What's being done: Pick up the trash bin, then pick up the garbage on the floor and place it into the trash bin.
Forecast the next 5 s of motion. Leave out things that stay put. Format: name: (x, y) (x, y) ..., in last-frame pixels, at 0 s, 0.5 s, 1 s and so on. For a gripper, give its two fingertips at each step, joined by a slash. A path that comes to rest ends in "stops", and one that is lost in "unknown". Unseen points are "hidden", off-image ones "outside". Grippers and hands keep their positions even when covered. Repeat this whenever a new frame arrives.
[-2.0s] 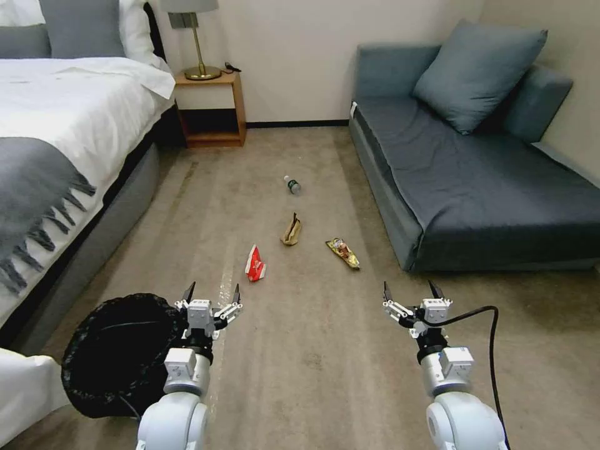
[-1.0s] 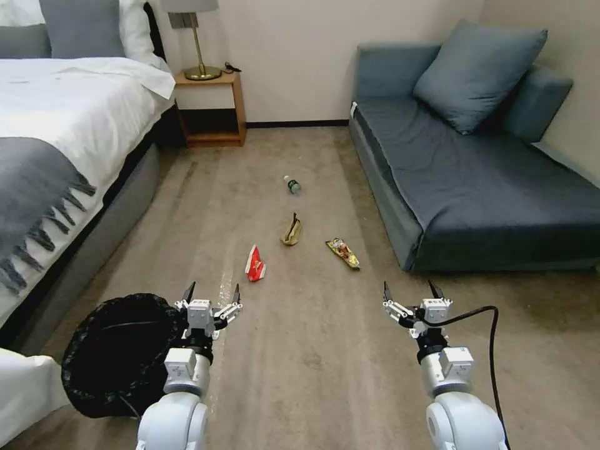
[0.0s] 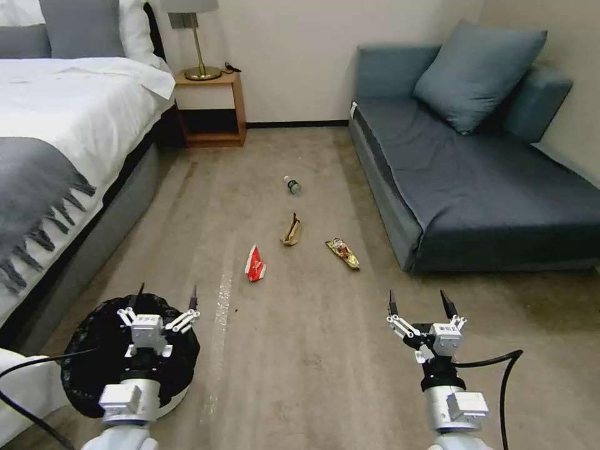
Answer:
trash bin with black liner: (130, 357) (130, 357) (130, 357) (130, 357) (130, 357) (129, 354) (127, 351) (125, 347) (119, 349) stops
gold foil snack wrapper: (343, 253) (343, 253) (343, 253) (343, 253) (343, 253) (343, 253) (343, 253) (343, 253) (343, 258) (346, 281) (351, 312)
red and white wrapper: (255, 265) (255, 265) (255, 265) (255, 265) (255, 265) (255, 265) (255, 265) (255, 265) (254, 271) (249, 296) (243, 333)
brown paper bag: (292, 231) (292, 231) (292, 231) (292, 231) (292, 231) (292, 231) (292, 231) (292, 231) (291, 235) (290, 255) (288, 281)
plastic bottle with green label: (292, 185) (292, 185) (292, 185) (292, 185) (292, 185) (292, 185) (292, 185) (292, 185) (292, 188) (291, 200) (289, 218)
robot's left gripper: (146, 287)/(196, 289) (119, 302)/(166, 301) (45, 322)/(97, 317) (70, 329)/(114, 327) (75, 340)/(113, 336) (90, 338)/(103, 336) (93, 332)/(94, 331) (76, 331)/(78, 331) (68, 336)/(69, 336) stops
robot's right gripper: (442, 293)/(393, 293) (442, 293)/(394, 292) (444, 295)/(397, 292) (447, 293)/(400, 290) (456, 295)/(408, 291) (459, 295)/(411, 291) (455, 296)/(406, 293) (424, 303)/(379, 305) (397, 313)/(356, 321) (392, 315)/(352, 324) (379, 318)/(341, 329)

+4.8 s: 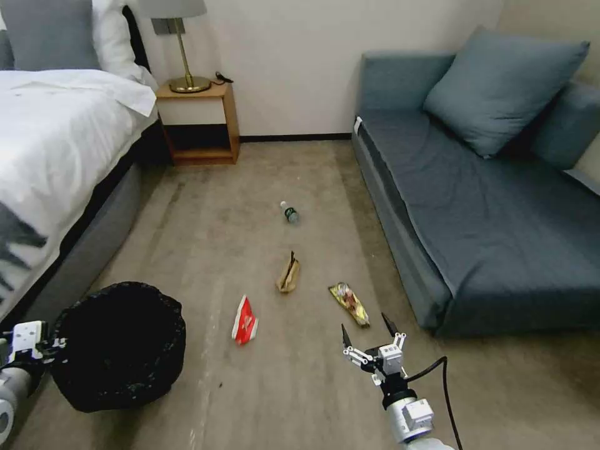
trash bin with black liner: (118, 347) (118, 350) (118, 352) (122, 351) (125, 350) (132, 353) (139, 356) (141, 353) (137, 349) (134, 342) (129, 341)
gold foil snack wrapper: (350, 304) (353, 325) (354, 338) (355, 338) (353, 329) (257, 296) (151, 295) (144, 335) (146, 341) (143, 335) (138, 333)
red and white wrapper: (245, 322) (240, 349) (237, 366) (237, 366) (237, 366) (237, 366) hidden hidden (237, 366) (233, 388) (231, 399)
brown paper bag: (289, 274) (287, 293) (286, 305) (286, 305) (286, 305) (286, 305) (286, 305) (286, 305) (286, 305) (285, 322) (284, 329)
plastic bottle with green label: (290, 213) (289, 226) (289, 233) (289, 233) (289, 233) (289, 233) (289, 233) (289, 233) (289, 233) (288, 242) (288, 247)
robot's left gripper: (68, 333)/(69, 333) (68, 333)/(70, 333) (69, 338)/(70, 337) (71, 338)/(73, 337) (74, 335)/(76, 335) (82, 336)/(84, 336) (94, 340)/(95, 340) (96, 339)/(97, 339) (91, 336)/(92, 336) (85, 330)/(87, 329) (80, 327)/(81, 326)
robot's right gripper: (383, 316)/(344, 326) (367, 328)/(331, 341) (370, 343)/(341, 357) (368, 349)/(355, 356) (366, 349)/(366, 349) (286, 301)/(286, 301) (146, 326)/(146, 326) (153, 325)/(138, 340) (281, 276)/(250, 297) (314, 304)/(283, 331) (278, 342)/(275, 383)

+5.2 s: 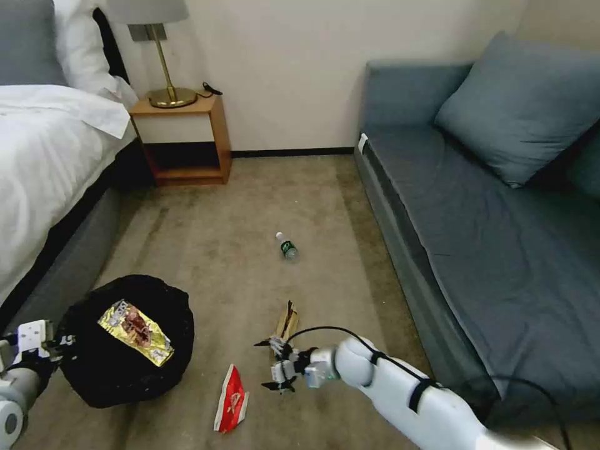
trash bin with black liner: (127, 341) (116, 342) (114, 342) (116, 342) (119, 343) (127, 344) (134, 345) (136, 344) (137, 342) (130, 343) (127, 345)
red and white wrapper: (231, 401) (231, 401) (231, 401) (232, 405) (232, 385) (170, 354) (108, 323) (115, 331) (142, 354) (147, 363) (144, 365)
robot's left gripper: (76, 330)/(77, 329) (62, 332)/(64, 332) (62, 333)/(63, 333) (63, 334)/(65, 333) (67, 334)/(69, 334) (71, 336)/(72, 336) (83, 336)/(85, 335) (88, 335)/(90, 334) (88, 333)/(90, 333) (76, 332)/(78, 331) (76, 335)/(78, 335)
robot's right gripper: (257, 346)/(264, 385) (222, 368)/(241, 401) (216, 384)/(237, 407) (226, 396)/(236, 404) (231, 378)/(231, 378) (245, 298)/(245, 298) (123, 314)/(122, 315) (135, 297)/(122, 311) (147, 288)/(115, 325) (263, 263)/(229, 282) (293, 305)/(263, 315)

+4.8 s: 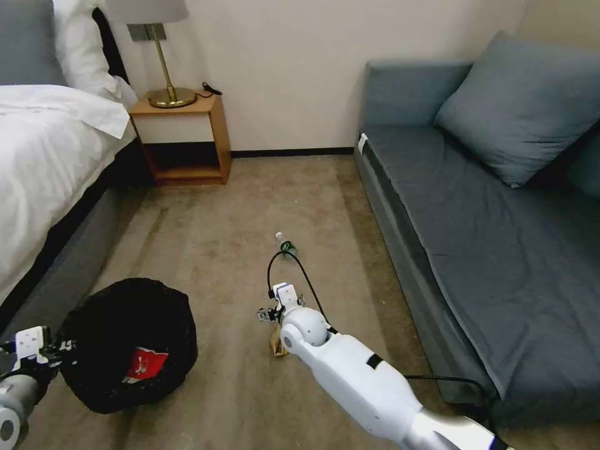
brown paper bag: (284, 331) (284, 331) (284, 331) (273, 321) (209, 286) (146, 284) (139, 312) (153, 338) (154, 345) stops
plastic bottle with green label: (288, 248) (288, 248) (288, 248) (288, 248) (288, 248) (288, 248) (288, 248) (288, 248) (288, 248) (288, 250) (287, 269)
robot's right gripper: (292, 293)/(261, 306) (307, 318)/(280, 329) (296, 324)/(284, 329) (285, 327)/(285, 327) (241, 275)/(240, 275) (131, 292)/(131, 292) (147, 293)/(127, 305) (213, 252)/(173, 273) (322, 268)/(285, 286) (340, 288)/(302, 304) (331, 289)/(294, 305)

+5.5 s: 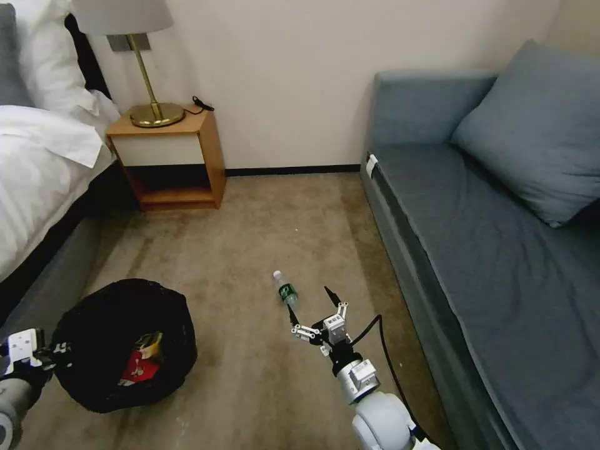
brown paper bag: (149, 348) (149, 346) (149, 349) (149, 351) (150, 351) (150, 352) (151, 352) (152, 352) (148, 357) (139, 367) (133, 373)
plastic bottle with green label: (287, 292) (285, 320) (284, 341) (284, 347) (284, 347) (284, 347) (279, 326) (226, 290) (157, 290) (153, 315) (151, 335)
robot's right gripper: (326, 289)/(289, 306) (318, 293)/(283, 312) (294, 308)/(263, 328) (282, 330)/(252, 349) (291, 336)/(264, 355) (287, 344)/(274, 352) (283, 336)/(277, 338) (238, 270)/(231, 273) (146, 293)/(137, 299) (149, 303)/(119, 325) (195, 277)/(153, 306)

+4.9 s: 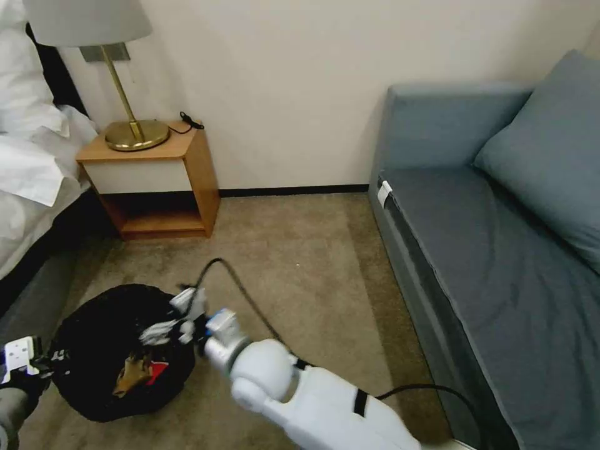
trash bin with black liner: (123, 352) (126, 347) (127, 344) (116, 352) (114, 361) (113, 362) stops
brown paper bag: (132, 374) (137, 367) (139, 362) (134, 367) (134, 370) (125, 374) (122, 376) hidden hidden hidden hidden
plastic bottle with green label: (150, 336) (154, 331) (153, 328) (142, 333) (141, 339) (132, 348) (129, 350) hidden hidden hidden hidden
robot's left gripper: (71, 344)/(72, 343) (73, 340)/(75, 339) (75, 339)/(76, 338) (64, 354)/(65, 353) (65, 366)/(66, 365) (43, 370)/(63, 357) (20, 335)/(72, 315) (123, 304)/(175, 305) (139, 305)/(189, 306) (138, 306)/(188, 306) unknown
robot's right gripper: (179, 286)/(136, 317) (309, 248)/(269, 262) (388, 276)/(343, 286) stops

